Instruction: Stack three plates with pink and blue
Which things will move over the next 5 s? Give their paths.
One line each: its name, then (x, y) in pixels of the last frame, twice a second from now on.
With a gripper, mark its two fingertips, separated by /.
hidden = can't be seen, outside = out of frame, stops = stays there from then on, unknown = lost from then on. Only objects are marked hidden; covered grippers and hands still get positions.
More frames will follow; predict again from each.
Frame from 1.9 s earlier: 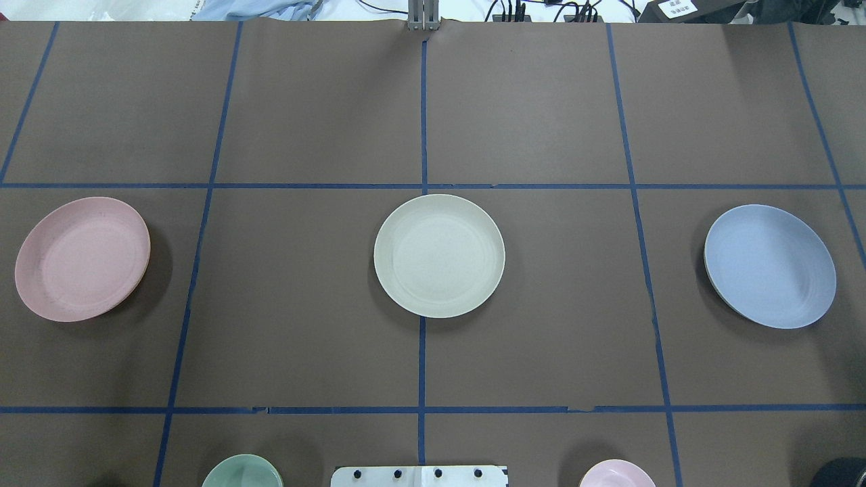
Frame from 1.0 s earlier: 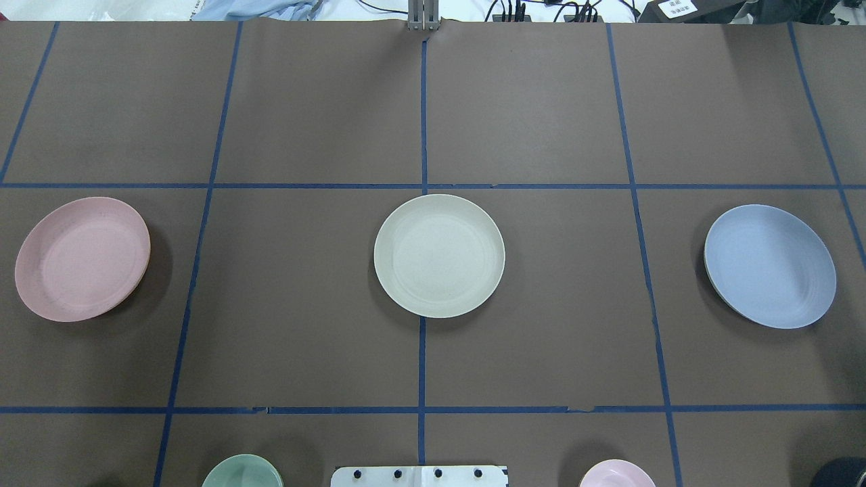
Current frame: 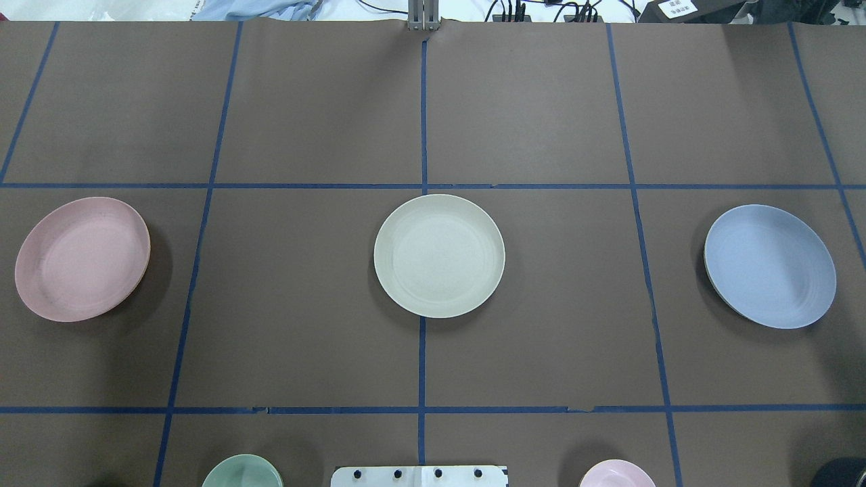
pink plate: (83, 258) (83, 258) (83, 258) (83, 258) (85, 258) (88, 261) (82, 258) (68, 220) (143, 166) (279, 165) (363, 182)
robot's left gripper: outside outside/(25, 242) (2, 257)/(40, 256) (19, 259)/(35, 258) (24, 260)/(31, 260) (30, 265)/(40, 265) (32, 265)/(35, 265) outside/(1, 219) (77, 179)/(79, 178) (222, 194)/(224, 192) (310, 218)/(312, 216)
robot's right gripper: outside outside outside outside outside outside outside outside outside (856, 218)/outside (817, 242)/(861, 236)

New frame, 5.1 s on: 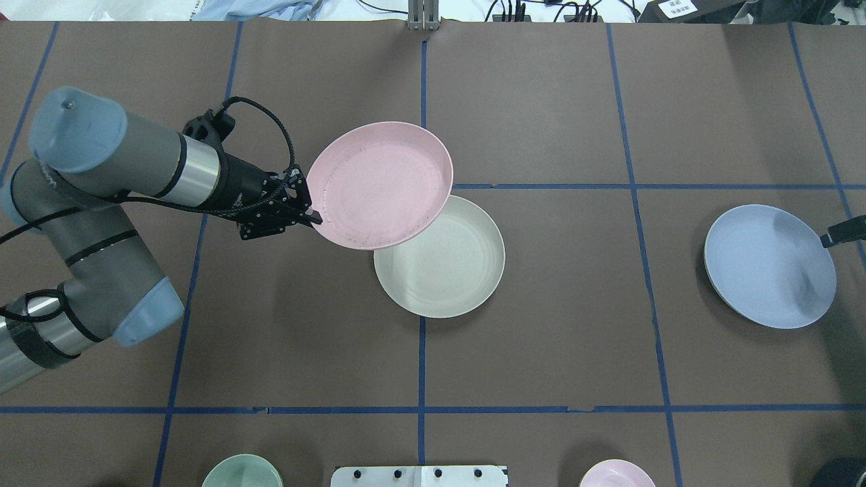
pink plate: (379, 185) (401, 203) (411, 222) (421, 233) (436, 227) (438, 241) (438, 254) stops
blue plate: (770, 266) (770, 266) (770, 266) (769, 266) (766, 266) (760, 266) (755, 236) (747, 188) (649, 153) (522, 185) (454, 225)
robot's left gripper: (318, 222)/(320, 221) (339, 237)/(341, 236) (350, 258)/(352, 256) (360, 268)/(362, 266) (378, 259)/(380, 257) (369, 263)/(384, 251) (338, 265)/(377, 236) (292, 250)/(332, 225) (203, 220)/(246, 205) (99, 186)/(146, 184) (26, 166)/(75, 174)
robot's right gripper: (814, 245)/(857, 239) (805, 253)/(848, 246) (798, 258)/(836, 252) (799, 263)/(822, 260) (800, 263)/(815, 261) (802, 260)/(804, 260) (813, 239)/(815, 239) (803, 197)/(804, 198) (705, 168)/(707, 169) (579, 198)/(581, 199) (510, 240)/(512, 241)

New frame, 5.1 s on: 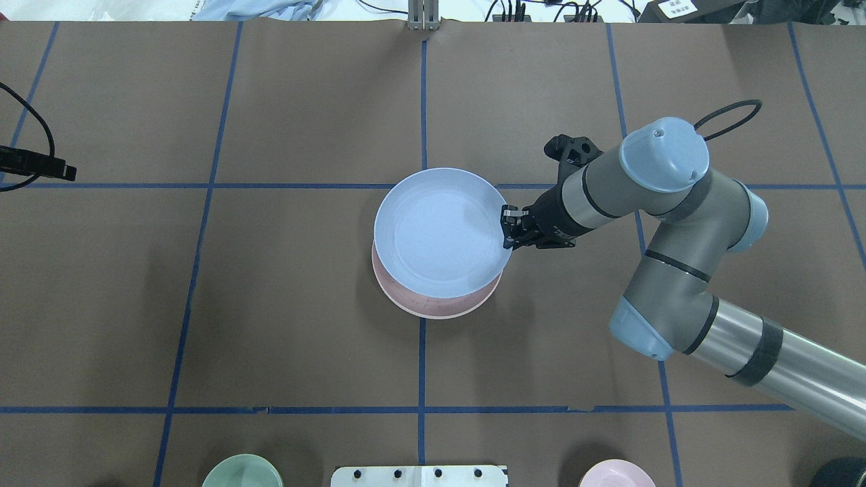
blue plate: (442, 233) (437, 242) (437, 253) stops
robot's left gripper: (23, 166)/(72, 174) (20, 167)/(70, 175) (18, 169)/(67, 177) outside/(8, 168) outside outside outside outside outside stops
robot's right gripper: (505, 245)/(507, 245) (494, 250)/(503, 253) (506, 210)/(547, 226) (603, 181)/(655, 187) (743, 188)/(797, 178) (829, 212)/outside outside outside outside outside outside

